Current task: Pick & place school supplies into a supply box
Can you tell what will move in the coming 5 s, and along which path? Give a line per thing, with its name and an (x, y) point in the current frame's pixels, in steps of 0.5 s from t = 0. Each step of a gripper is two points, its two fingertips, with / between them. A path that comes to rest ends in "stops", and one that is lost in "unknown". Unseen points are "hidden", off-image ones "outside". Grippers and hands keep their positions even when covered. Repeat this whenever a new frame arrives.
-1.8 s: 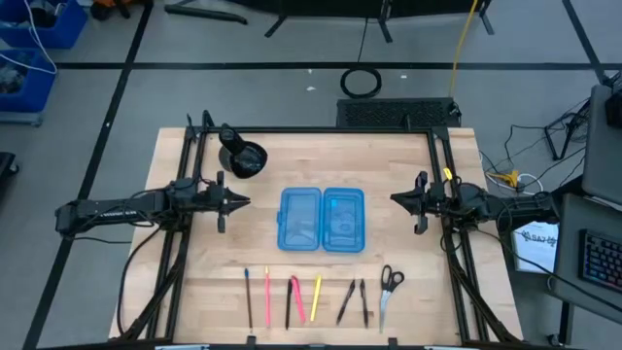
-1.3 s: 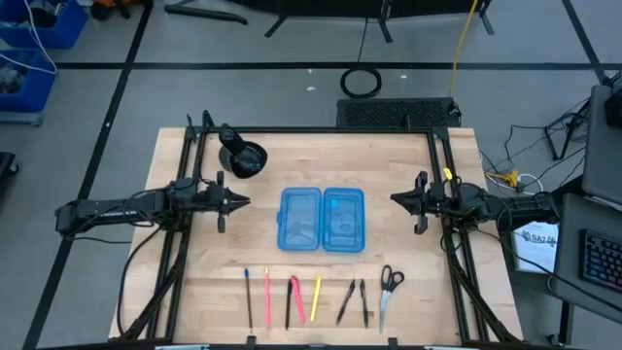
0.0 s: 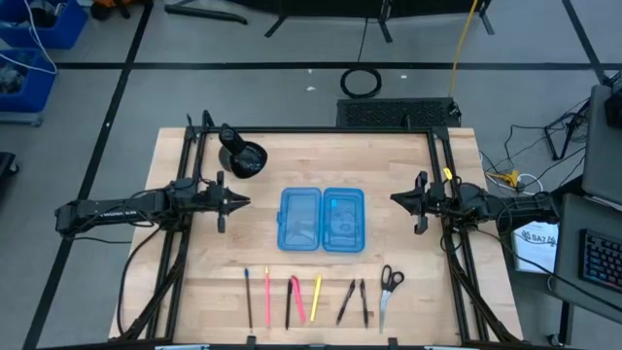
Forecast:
robot's left gripper: (250, 199)/(251, 202) (250, 199)/(251, 202) (250, 199)/(251, 202) (251, 198)/(251, 200) (250, 195)/(251, 198) (243, 181)/(244, 184) (243, 175)/(244, 178) stops
robot's right gripper: (390, 198)/(390, 198) (390, 198)/(390, 198) (390, 198)/(390, 198) (390, 198)/(390, 198) (398, 190)/(398, 189) (371, 191)/(372, 189) (380, 241)/(381, 240) (395, 265)/(398, 265) (378, 275)/(388, 275) (386, 278)/(395, 277) (387, 275)/(397, 275)

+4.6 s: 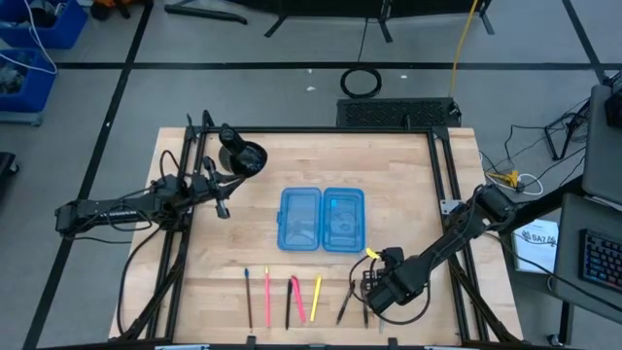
black-handled scissors: (389, 295) (390, 294) (392, 292) (395, 290) (398, 285) (384, 269) (370, 253) (362, 239) (353, 224) (347, 214) (349, 219)
robot's right gripper: (386, 279)/(395, 278) (388, 275)/(397, 274) (386, 280)/(395, 279) (398, 279)/(403, 277) (389, 269)/(394, 267) (380, 266)/(385, 264) (358, 242)/(362, 240) (348, 201)/(353, 201) (335, 204)/(340, 203) (336, 204)/(341, 204) (340, 210)/(345, 209)

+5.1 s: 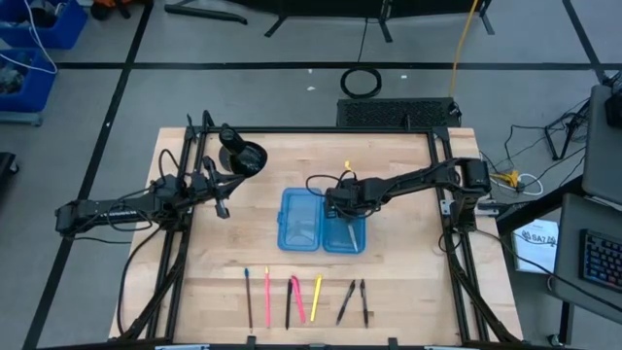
robot's left gripper: (243, 175)/(244, 178) (243, 175)/(244, 178) (243, 175)/(244, 178) (243, 175)/(244, 178) (246, 178)/(247, 181) (247, 182)/(248, 185) (248, 183)/(249, 186) (248, 184)/(249, 187) (249, 192)/(249, 195) (253, 204)/(253, 204) (259, 242)/(259, 242)
robot's right gripper: (340, 210)/(345, 210) (338, 210)/(347, 209) (336, 207)/(348, 206) (324, 198)/(333, 196) (336, 203)/(336, 202) (355, 218)/(355, 218) (368, 212)/(368, 212) (380, 207)/(380, 207) (385, 218)/(385, 218) stops

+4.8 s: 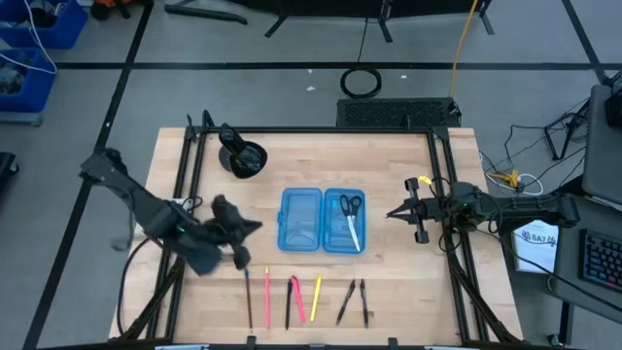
brown pencil with blue eraser: (249, 300) (249, 300) (249, 300) (249, 300) (249, 300) (249, 300) (249, 300) (241, 296) (244, 294) (244, 283) (295, 263)
robot's left gripper: (264, 225)/(264, 225) (246, 263)/(246, 263) (239, 269)/(242, 270) (234, 271)/(252, 275) (239, 267)/(255, 272) (238, 274)/(253, 276) (245, 272)/(253, 275) (250, 272)/(251, 272) (251, 269)/(252, 270) (254, 259)/(255, 259) (308, 238)/(309, 239)

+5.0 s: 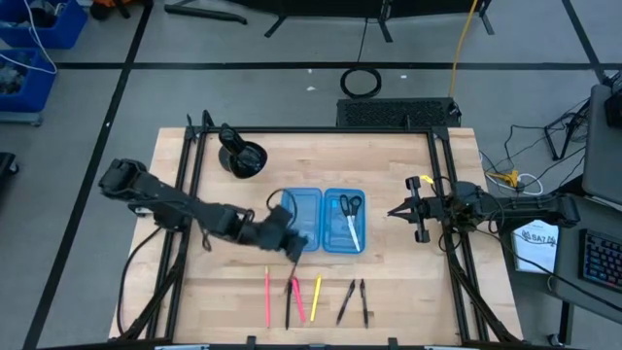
brown pencil with blue eraser: (295, 263) (318, 227) (338, 212) (337, 213) (334, 213) (330, 214) (328, 218) stops
robot's left gripper: (308, 238)/(309, 239) (329, 202)/(330, 203) (345, 188)/(346, 189) (343, 190)/(345, 190) (333, 191)/(335, 191) (332, 193)/(333, 194) (334, 201)/(335, 201) (337, 199)/(340, 201) (337, 197)/(344, 201) (296, 212)/(296, 212) (292, 231)/(292, 231)

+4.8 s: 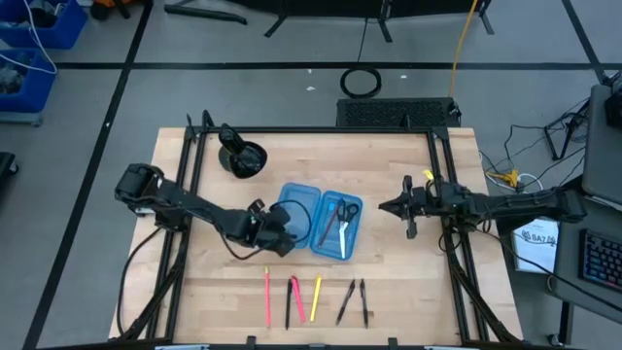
robot's left gripper: (287, 222)/(287, 222) (305, 245)/(305, 245) (334, 266)/(334, 266) (342, 261)/(342, 262) (345, 253)/(345, 254) (343, 257)/(343, 258) (327, 228)/(327, 229) (293, 221)/(293, 221) (258, 209)/(258, 209) (252, 195)/(252, 195) (248, 176)/(249, 178)
robot's right gripper: (379, 207)/(379, 207) (375, 208)/(375, 208) (375, 200)/(375, 200) (378, 191)/(378, 191) (378, 191)/(378, 191) (377, 194)/(377, 194) (374, 211)/(374, 211) (374, 212)/(374, 212) (376, 205)/(376, 205) (367, 203)/(367, 203) (357, 243)/(357, 243)

